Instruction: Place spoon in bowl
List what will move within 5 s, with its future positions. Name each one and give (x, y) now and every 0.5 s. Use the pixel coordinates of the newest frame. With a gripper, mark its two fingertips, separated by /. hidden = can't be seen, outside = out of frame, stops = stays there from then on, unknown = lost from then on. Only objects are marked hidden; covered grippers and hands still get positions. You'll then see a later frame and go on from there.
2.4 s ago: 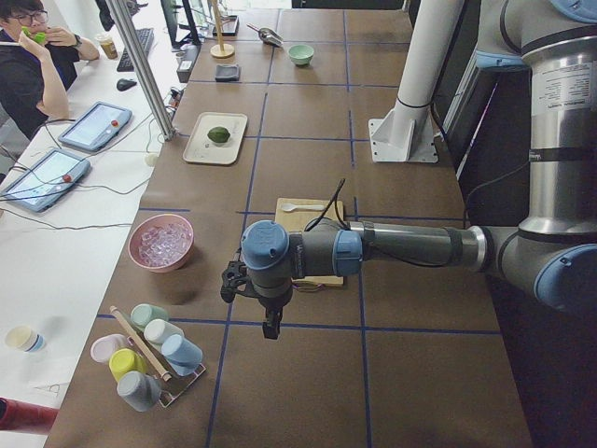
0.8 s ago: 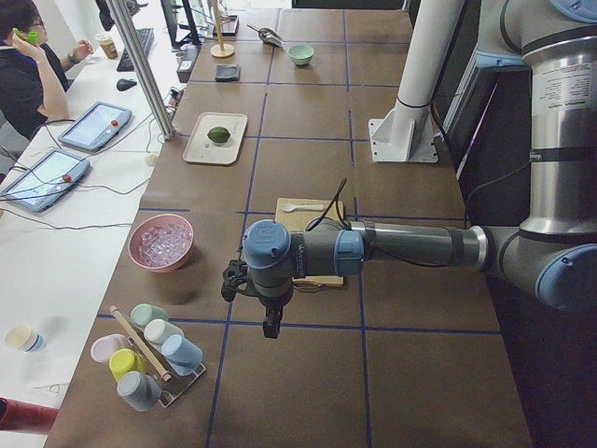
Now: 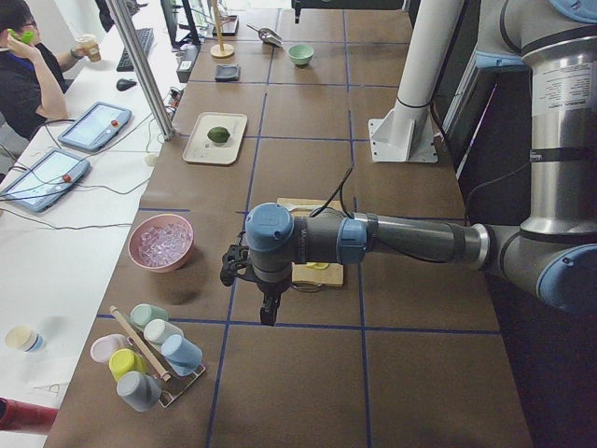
green bowl: (300, 55) (300, 55) (299, 54) (296, 53) (293, 51) (296, 77) (301, 109) (303, 122) (303, 129) (303, 133) hidden
robot's left gripper: (272, 319)/(280, 285) (272, 318)/(280, 284) (272, 317)/(280, 283) (272, 317)/(280, 283) (272, 316)/(280, 282) (274, 316)/(282, 282) (276, 319)/(284, 285) (277, 319)/(285, 285) (277, 320)/(285, 286) (276, 319)/(284, 285) (273, 270)/(281, 240)
robot's right gripper: (299, 25)/(299, 19) (301, 47)/(302, 40) (303, 51)/(304, 45) (304, 49)/(304, 49) (297, 46)/(297, 46) (290, 72)/(291, 72) (305, 104)/(305, 103) (307, 118)/(307, 117) (307, 122)/(307, 121) (305, 121)/(307, 116) (295, 100)/(299, 90)

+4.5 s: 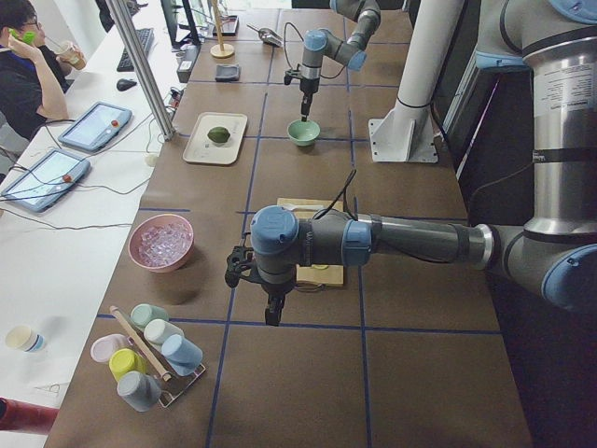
white spoon: (302, 207) (302, 207) (302, 207) (302, 207) (302, 207) (302, 207) (302, 207) (302, 207) (302, 207) (304, 193) (307, 168)
robot's left gripper: (276, 319)/(284, 285) (273, 270)/(281, 240) (297, 203)/(299, 179) (302, 201)/(302, 180) (301, 209)/(301, 190) (300, 216)/(300, 198) (301, 216)/(301, 201) (301, 216)/(301, 203) (301, 213)/(301, 206) (306, 205)/(306, 202) (310, 181)/(310, 178)
robot's right gripper: (305, 121)/(307, 116) (295, 100)/(299, 90) (287, 69)/(288, 57) (281, 42)/(279, 31) (282, 24)/(278, 14) (284, 20)/(280, 11) stops

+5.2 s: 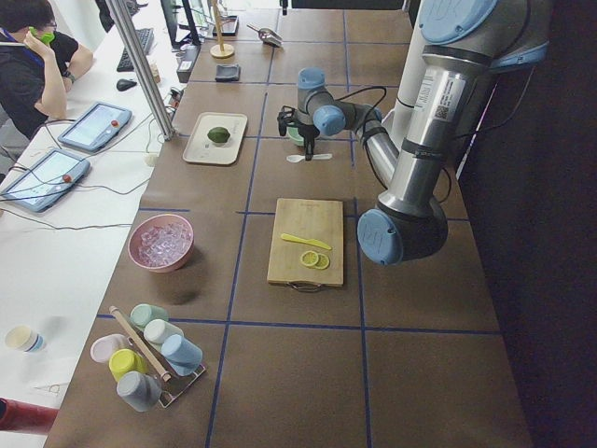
white spoon: (308, 158) (309, 143) (310, 129) (311, 124) (311, 129) stops
robot's left gripper: (309, 162)/(309, 159) (308, 125)/(307, 122) (311, 124)/(310, 122) (313, 125)/(312, 122) (310, 129)/(307, 113) (295, 142)/(295, 125) (274, 177)/(277, 157) (244, 247)/(253, 221) (241, 314)/(251, 282) (257, 347)/(267, 312) (251, 344)/(261, 309)
robot's right gripper: (286, 15)/(283, 6) (291, 6)/outside (292, 2)/outside (291, 1)/outside (292, 2)/outside (299, 5)/outside (297, 5)/outside (296, 4)/outside (297, 2)/outside stops

